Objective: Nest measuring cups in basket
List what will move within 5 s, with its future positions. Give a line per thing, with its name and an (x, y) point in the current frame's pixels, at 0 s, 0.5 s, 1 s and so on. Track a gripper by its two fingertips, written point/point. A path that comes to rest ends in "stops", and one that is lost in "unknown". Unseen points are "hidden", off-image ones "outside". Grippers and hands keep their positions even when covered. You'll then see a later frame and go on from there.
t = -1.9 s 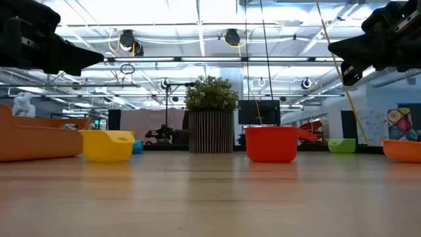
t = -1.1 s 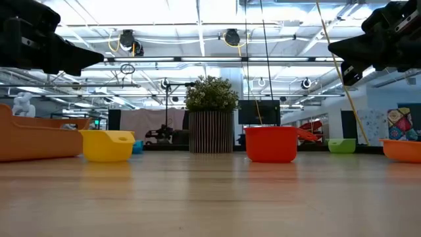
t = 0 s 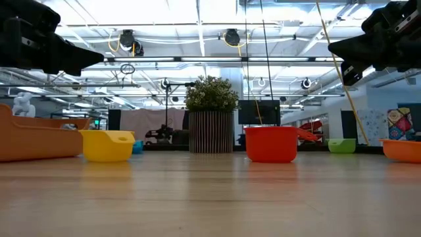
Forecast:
robot's left gripper: (105, 59)/(103, 58) (105, 59)/(103, 58) (105, 50)/(104, 49) (105, 34)/(104, 31) (108, 35)/(107, 33) (107, 18)/(106, 16) (126, 14)/(126, 12) (135, 37)/(129, 26) (136, 45)/(131, 35) (133, 46)/(128, 38) (143, 50)/(134, 43)
robot's right gripper: (331, 57)/(331, 57) (331, 57)/(331, 57) (331, 57)/(331, 57) (331, 57)/(331, 57) (331, 52)/(331, 52) (338, 10)/(338, 10) (339, 7)/(339, 7) outside/(324, 11) (293, 3)/(289, 12) (275, 22)/(272, 29) (289, 47)/(284, 52)

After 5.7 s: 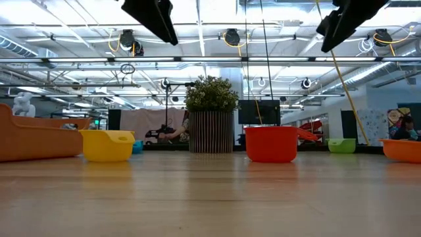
robot's left gripper: (179, 46)/(171, 43) (211, 47)/(205, 47) (241, 68)/(233, 73) (268, 31)/(260, 34) (203, 70)/(196, 71) (148, 85)/(137, 86) (140, 81)/(132, 82) (139, 90)/(134, 90) (142, 100)/(141, 100) (137, 124)/(132, 125) (127, 136)/(121, 137)
robot's right gripper: (335, 40)/(325, 51) (348, 51)/(338, 60) (366, 51)/(358, 61) (379, 56)/(373, 65) (382, 54)/(376, 64) (382, 52)/(374, 63) (396, 73)/(387, 81) (401, 64)/(392, 77) (397, 55)/(387, 68) (400, 50)/(390, 64) (400, 49)/(390, 64)

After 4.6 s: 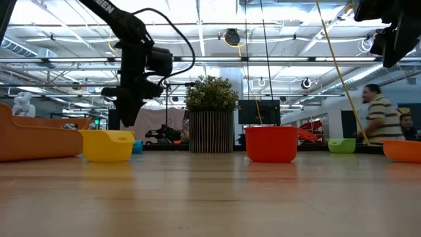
blue measuring cup: (131, 147) (131, 147) (132, 147) (133, 147) (135, 146) (148, 116) (164, 82) (178, 63) (186, 52) (202, 34) (236, 25)
robot's left gripper: (133, 127)/(128, 128) (129, 138)/(124, 140) (125, 144)/(119, 146) (125, 145)/(125, 145) (127, 145)/(127, 145) (146, 112)/(146, 112) (151, 93)/(150, 93) (171, 54)/(171, 54) (172, 58)/(171, 58) (185, 36)/(185, 36) (227, 24)/(227, 24)
robot's right gripper: (400, 50)/(390, 64) (399, 49)/(389, 64) (397, 46)/(387, 62) (395, 46)/(386, 61) (392, 47)/(383, 62) (388, 49)/(380, 63) (362, 56)/(358, 65) (325, 27)/(329, 29) (319, 12)/(323, 14) (317, 14)/(321, 15) (315, 21)/(318, 24)

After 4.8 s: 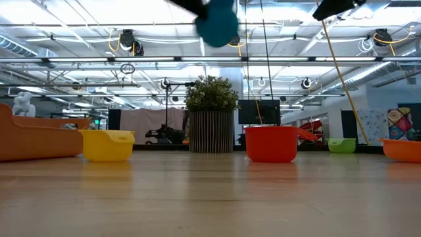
blue measuring cup: (217, 21) (273, 34) (293, 48) (292, 47) (276, 54) (270, 66) (260, 75) (255, 108) (312, 76) (338, 50) (331, 78)
robot's left gripper: (209, 19)/(209, 19) (270, 31)/(270, 31) (287, 61)/(287, 61) (286, 44)/(285, 44) (263, 56)/(263, 56) (261, 66)/(261, 66) (258, 74)/(258, 74) (257, 110)/(257, 110) (305, 77)/(305, 77) (328, 49)/(328, 49) (336, 49)/(336, 49)
robot's right gripper: (314, 16)/(317, 18) (331, 34)/(333, 38) (356, 46)/(354, 51) (395, 98)/(387, 99) (389, 92)/(384, 93) (393, 92)/(389, 93) (395, 90)/(393, 92) (394, 90)/(392, 92) (396, 92)/(394, 91) (405, 89)/(403, 92) (385, 84)/(382, 89)

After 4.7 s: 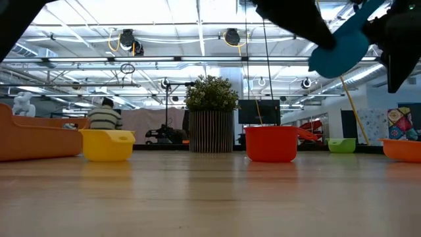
blue measuring cup: (343, 47) (320, 105) (313, 148) (324, 158) (329, 156) (335, 157) stops
robot's left gripper: (334, 42)/(334, 42) (314, 103)/(314, 103) (297, 131)/(297, 132) (260, 128)/(254, 135) (182, 103)/(172, 106) (144, 128)/(139, 131) (139, 100)/(141, 102) (127, 102)/(132, 104) (113, 126)/(128, 132) (127, 129)/(143, 134) (113, 152)/(125, 159)
robot's right gripper: (395, 87)/(394, 91) (379, 82)/(376, 88) (378, 82)/(377, 88) (380, 82)/(379, 88) (382, 82)/(380, 88) (382, 80)/(380, 86) (382, 80)/(379, 86) (384, 78)/(379, 85) (386, 73)/(378, 80) (381, 72)/(373, 79) (382, 72)/(374, 79)

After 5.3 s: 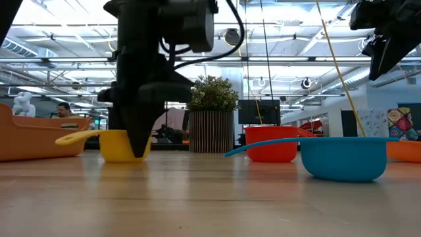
yellow measuring cup: (118, 145) (165, 139) (200, 108) (233, 70) (266, 33) (267, 29) (266, 23) (270, 10) (276, 4) (281, 14) (274, 30)
robot's left gripper: (136, 157)/(139, 158) (186, 152)/(187, 152) (253, 74)/(253, 73) (271, 45)/(271, 45) (296, 18)/(297, 17) (280, 15)/(280, 14) outside outside outside outside (287, 12)/(287, 11)
robot's right gripper: (381, 72)/(373, 79) (369, 67)/(363, 74) (362, 79)/(357, 88) (352, 63)/(345, 75) (359, 40)/(344, 55) outside/(297, 3) outside outside outside outside outside

